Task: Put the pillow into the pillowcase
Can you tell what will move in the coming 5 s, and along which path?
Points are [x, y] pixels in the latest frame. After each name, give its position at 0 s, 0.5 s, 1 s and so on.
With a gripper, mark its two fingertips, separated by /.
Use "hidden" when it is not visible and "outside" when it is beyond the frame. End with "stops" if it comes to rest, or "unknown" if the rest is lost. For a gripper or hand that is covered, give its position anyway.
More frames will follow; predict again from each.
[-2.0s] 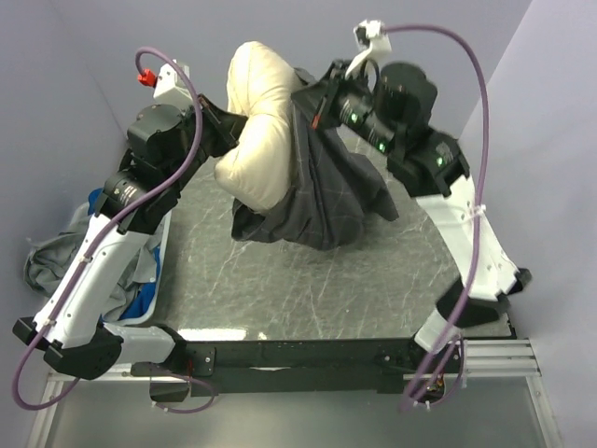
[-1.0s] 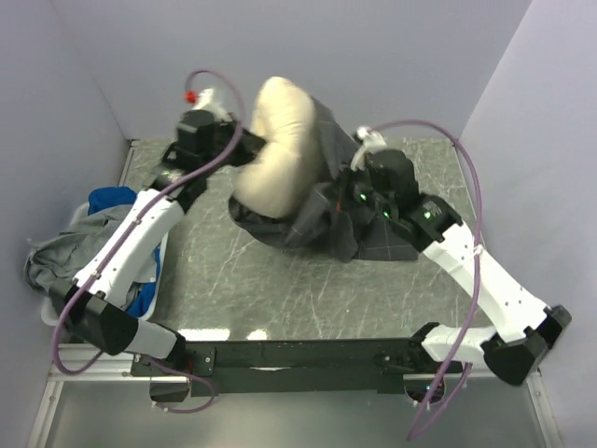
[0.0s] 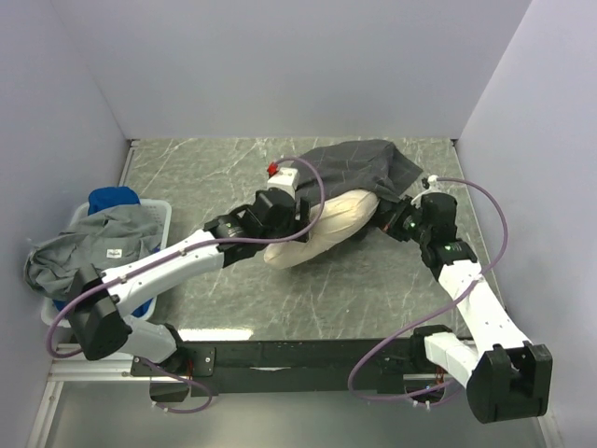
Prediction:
cream pillow: [336, 210] [365, 210] [355, 214] [320, 218] [312, 219] [314, 219] [319, 218] [315, 184] [303, 166] [296, 150] [285, 134]
dark gray checked pillowcase: [354, 182] [391, 185] [375, 182] [329, 183] [319, 183] [325, 182] [338, 179] [372, 190] [324, 190] [284, 186] [282, 168]
robot's left gripper: [281, 219]/[308, 224] [264, 212]/[288, 212] [318, 223]/[324, 224] [347, 263]/[364, 272] [268, 213]/[300, 219] [262, 210]/[288, 226] [279, 209]/[279, 209] [320, 178]/[320, 178] [273, 116]/[273, 116] [269, 87]/[269, 87] [235, 49]/[235, 49]
robot's right gripper: [374, 219]/[374, 219] [398, 215]/[398, 215] [375, 225]/[375, 225] [342, 234]/[342, 234] [349, 231]/[349, 231] [349, 228]/[349, 228] [349, 219]/[349, 219] [342, 146]/[342, 146] [338, 163]/[338, 163] [335, 142]/[335, 142] [321, 149]/[321, 149]

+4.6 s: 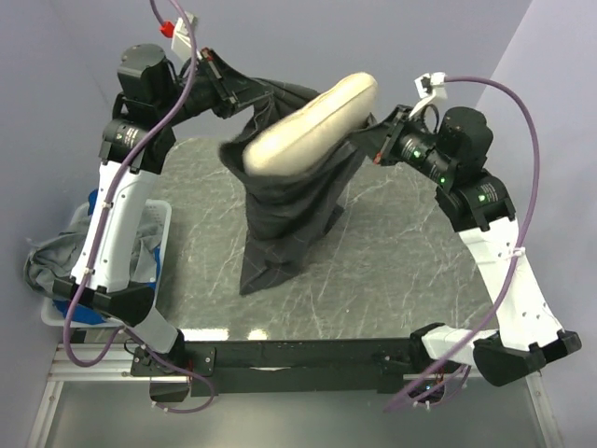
cream pillow: [302, 147] [281, 130] [268, 119] [288, 132] [334, 142] [321, 187] [300, 219] hidden [340, 229] [338, 230] hidden
dark gray checked pillowcase: [289, 185] [280, 164] [276, 149] [294, 157] [336, 166] [327, 200] [312, 225] [311, 223] [343, 230] [356, 233] [356, 233]
robot's left gripper: [268, 87]/[268, 87] [243, 55]/[243, 55] [191, 8]/[191, 8] [214, 27]/[214, 27] [276, 57]/[276, 57] [274, 118]/[274, 118] [216, 157]/[233, 143] [217, 210]/[237, 197] [291, 242]/[291, 242] [243, 237]/[255, 227] [234, 245]/[248, 231]
robot's right gripper: [349, 135]/[349, 135] [357, 127]/[357, 127] [338, 118]/[338, 118] [320, 134]/[320, 134] [375, 97]/[375, 97] [316, 117]/[316, 117] [307, 221]/[329, 221] [368, 206]/[390, 217] [379, 195]/[400, 208] [303, 216]/[327, 214] [256, 222]/[277, 214]

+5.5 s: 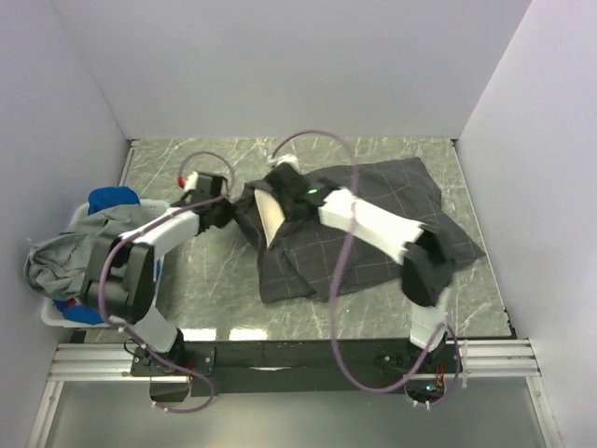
dark gray checked pillowcase: [353, 230] [325, 230] [306, 230] [306, 230] [306, 230] [307, 225] [308, 217] stops
robot's left gripper: [235, 214]/[235, 214] [218, 172]/[218, 172] [186, 194]/[204, 175] [203, 226]/[216, 210] [210, 207]/[219, 190] [202, 174]/[202, 174] [188, 156]/[192, 148] [211, 216]/[222, 201] [222, 247]/[233, 233] [230, 225]/[231, 225] [224, 246]/[231, 237]
robot's right gripper: [295, 212]/[295, 212] [305, 201]/[306, 201] [258, 210]/[279, 202] [319, 216]/[341, 216] [335, 211]/[353, 214] [350, 206]/[363, 210] [358, 195]/[371, 200] [347, 192]/[365, 195] [320, 201]/[338, 201] stops

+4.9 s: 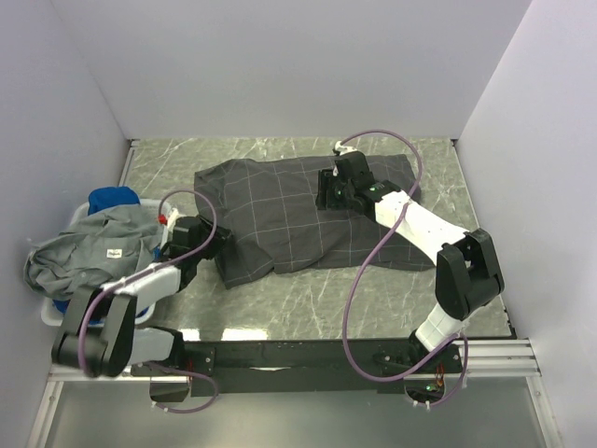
dark gray checked pillowcase: [308, 217] [308, 217] [308, 217] [308, 217] [308, 217] [308, 216] [308, 215] [312, 205] [325, 210] stops
robot's left gripper: [222, 240]/[230, 231] [228, 237]/[232, 232] [229, 230]/[229, 230] [215, 233]/[215, 233] [206, 252]/[212, 241] [224, 245]/[227, 241] [207, 232]/[207, 232] [209, 225]/[209, 225] [236, 265]/[249, 252] [194, 212]/[202, 194] [210, 205]/[218, 189]
robot's right gripper: [317, 203]/[335, 202] [317, 203]/[335, 203] [317, 203]/[335, 203] [317, 203]/[335, 202] [314, 208]/[334, 208] [279, 254]/[305, 245] [344, 223]/[371, 231] [375, 203]/[375, 203] [350, 198]/[370, 204] [277, 281]/[297, 274] [265, 289]/[285, 282]

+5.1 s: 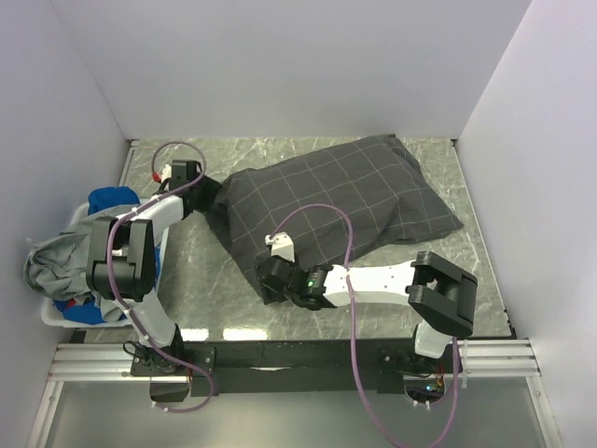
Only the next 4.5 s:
dark gray checked pillowcase: [326, 210] [326, 210] [326, 210] [326, 210] [324, 210] [321, 210] [319, 212] [314, 214] [313, 217] [312, 218]
robot's left gripper: [215, 202]/[222, 188] [220, 208]/[226, 196] [224, 201]/[226, 198] [220, 197]/[220, 197] [198, 186]/[198, 186] [192, 177]/[192, 177] [193, 179]/[193, 179] [195, 173]/[195, 173] [183, 180]/[184, 178] [184, 161]/[202, 140]
robot's right gripper: [264, 290]/[284, 283] [263, 290]/[283, 284] [262, 292]/[282, 285] [262, 294]/[280, 288] [271, 292]/[271, 292] [234, 287]/[236, 286] [254, 299]/[271, 288] [225, 292]/[225, 292] [217, 303]/[221, 300] [247, 256]/[275, 242]

